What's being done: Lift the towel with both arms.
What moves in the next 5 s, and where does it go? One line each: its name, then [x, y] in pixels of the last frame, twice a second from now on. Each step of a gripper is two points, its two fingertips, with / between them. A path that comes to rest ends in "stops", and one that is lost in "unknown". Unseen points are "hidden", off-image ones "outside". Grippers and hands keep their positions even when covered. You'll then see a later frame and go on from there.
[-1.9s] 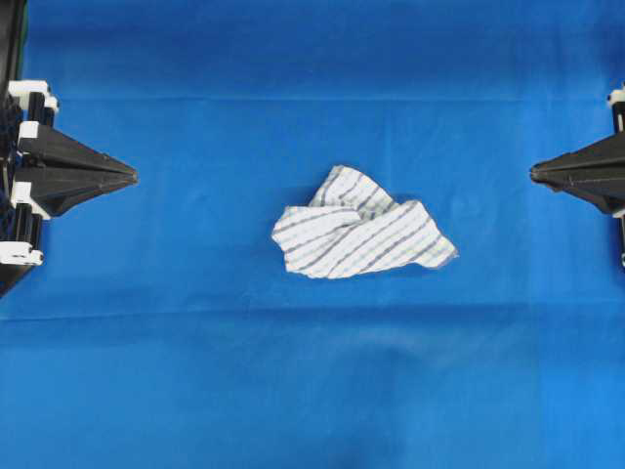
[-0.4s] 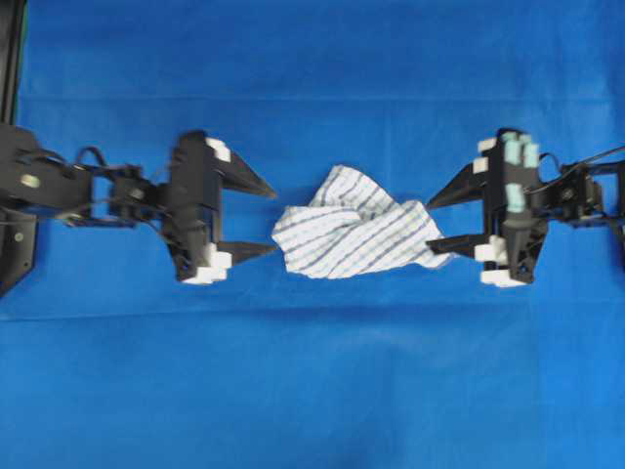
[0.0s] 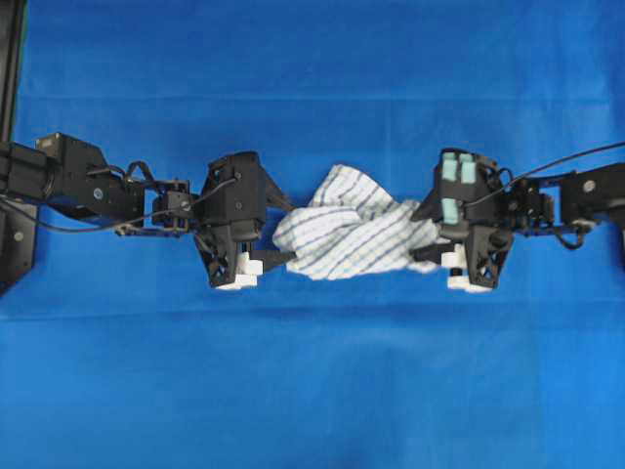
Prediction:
white towel with blue stripes: [358, 228] [352, 225] [347, 222] [337, 179] [320, 122] [311, 111] [325, 189] [311, 217] stops
robot's left gripper: [298, 206]/[298, 262] [296, 231]/[296, 238] [290, 219]/[290, 227] [261, 166]/[262, 177] [211, 84]/[211, 98] [205, 71]/[205, 85] [196, 22]/[197, 134] [224, 118]/[220, 209] [247, 185]/[241, 260] [261, 222]/[254, 285] [267, 235]/[261, 286]
robot's right gripper: [413, 264]/[415, 210] [408, 247]/[409, 229] [405, 236]/[406, 216] [420, 180]/[421, 155] [437, 105]/[438, 73] [421, 91]/[423, 56] [412, 119]/[419, 13] [401, 171]/[407, 88] [376, 238]/[378, 171] [369, 284]/[367, 225] [364, 276]/[363, 238]

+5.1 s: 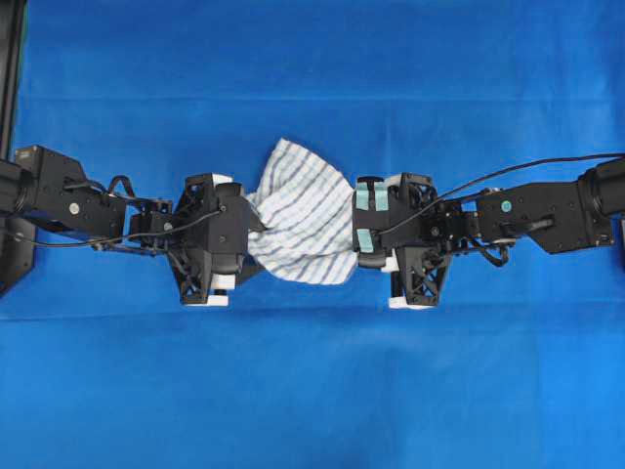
white towel with blue stripes: [307, 218] [303, 217] [299, 198] [301, 152] [303, 106] [325, 139] [348, 210] [351, 217] stops
robot's left gripper: [266, 238]/[262, 281] [265, 251]/[265, 259] [245, 193]/[244, 204] [211, 97]/[211, 111] [205, 62]/[205, 77] [207, 19]/[208, 109] [216, 36]/[216, 142] [278, 103]/[279, 188] [289, 155]/[289, 225] [292, 182]/[292, 244] [299, 214]/[299, 224]
robot's right gripper: [363, 269]/[363, 242] [365, 255]/[365, 235] [370, 202]/[370, 177] [388, 115]/[391, 82] [407, 81]/[410, 45] [408, 87]/[415, 15] [405, 113]/[418, 12] [406, 172]/[418, 94] [401, 237]/[407, 172] [391, 273]/[396, 217] [389, 259]/[391, 240]

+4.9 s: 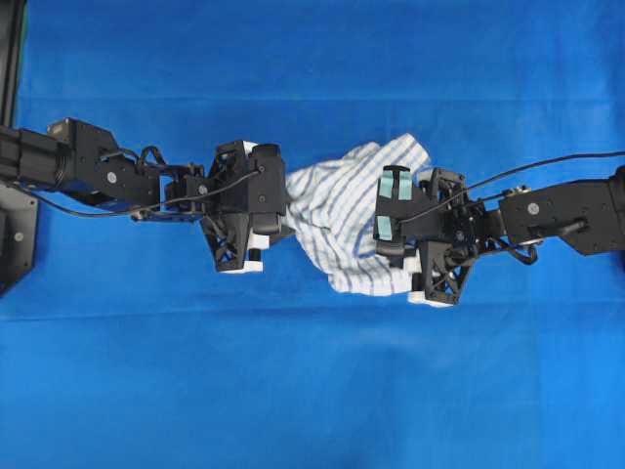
white towel with blue stripes: [351, 216] [346, 212] [325, 195] [301, 143] [285, 92] [291, 111] [329, 223] stops
robot's left gripper: [300, 205]/[299, 233] [296, 217]/[296, 224] [280, 190]/[280, 198] [251, 129]/[251, 140] [212, 44]/[212, 58] [205, 21]/[205, 75] outside/[189, 112] [251, 94]/[252, 180] [275, 152]/[274, 222] [278, 188]/[277, 248] [279, 213]/[279, 232]
robot's right gripper: [388, 270]/[392, 231] [389, 257]/[391, 238] [380, 219]/[383, 198] [382, 127]/[388, 98] [397, 48]/[405, 10] [399, 50]/[408, 7] [393, 84]/outside [391, 160]/[408, 78] [393, 215]/[404, 149] [377, 239]/[387, 184] [379, 220]/[384, 197]

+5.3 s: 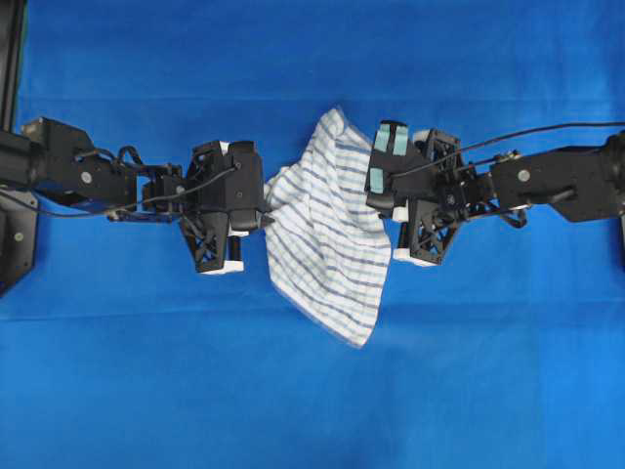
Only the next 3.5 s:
white towel with blue stripes: [328, 226] [311, 194] [286, 116] [276, 93] [294, 154] [307, 200] stops
robot's left gripper: [278, 217]/[278, 224] [260, 173]/[261, 180] [204, 88]/[204, 99] [157, 20]/[158, 33] [159, 9]/[162, 44] outside/[155, 76] [213, 34]/[221, 129] [238, 92]/[245, 170]
robot's right gripper: [378, 216]/[382, 199] [376, 167]/[380, 148] [392, 66]/[399, 39] [398, 2]/outside [397, 9]/outside [388, 44]/outside [386, 96]/[410, 2] [383, 164]/[398, 88]

